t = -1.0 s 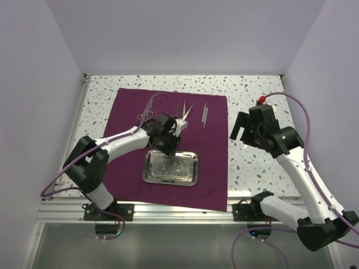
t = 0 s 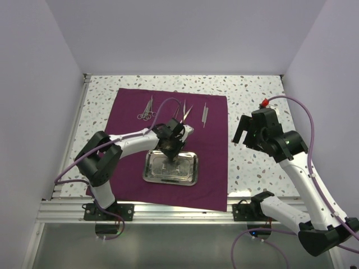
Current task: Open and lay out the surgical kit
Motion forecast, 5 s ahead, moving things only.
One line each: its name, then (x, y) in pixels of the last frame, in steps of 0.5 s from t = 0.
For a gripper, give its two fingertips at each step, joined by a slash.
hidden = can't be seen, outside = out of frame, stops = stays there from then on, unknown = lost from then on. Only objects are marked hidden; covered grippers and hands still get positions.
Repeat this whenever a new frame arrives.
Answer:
slim steel scalpel handle: (172, 158) (173, 160) (173, 161) (173, 162) (173, 162) (173, 163) (174, 163) (175, 165) (180, 149) (190, 124) (202, 114)
robot's left gripper: (172, 155)/(176, 159) (175, 159)/(177, 162) (178, 158)/(180, 160) (173, 162)/(173, 162) (174, 157)/(178, 161) (181, 156)/(185, 161) (187, 157)/(190, 159) (188, 156)/(188, 156) (184, 147)/(184, 147) (200, 104)/(200, 104) (207, 99)/(207, 99)
robot's right gripper: (235, 138)/(255, 144) (236, 138)/(256, 145) (236, 138)/(256, 145) (236, 138)/(256, 145) (235, 138)/(255, 145) (238, 142)/(258, 149) (241, 145)/(261, 153) (239, 145)/(260, 152) (239, 145)/(260, 152) (241, 149)/(262, 155) (245, 157)/(266, 164)

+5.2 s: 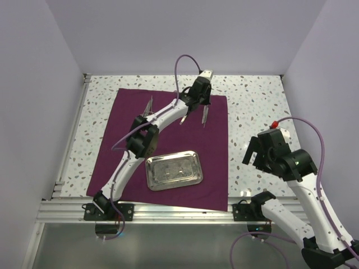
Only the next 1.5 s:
robot's left gripper: (208, 98)/(209, 98) (184, 98)/(200, 101) (118, 113)/(140, 112) (112, 121)/(134, 120)
robot's right gripper: (246, 160)/(267, 167) (239, 149)/(260, 156) (226, 112)/(244, 117) (230, 112)/(249, 117)

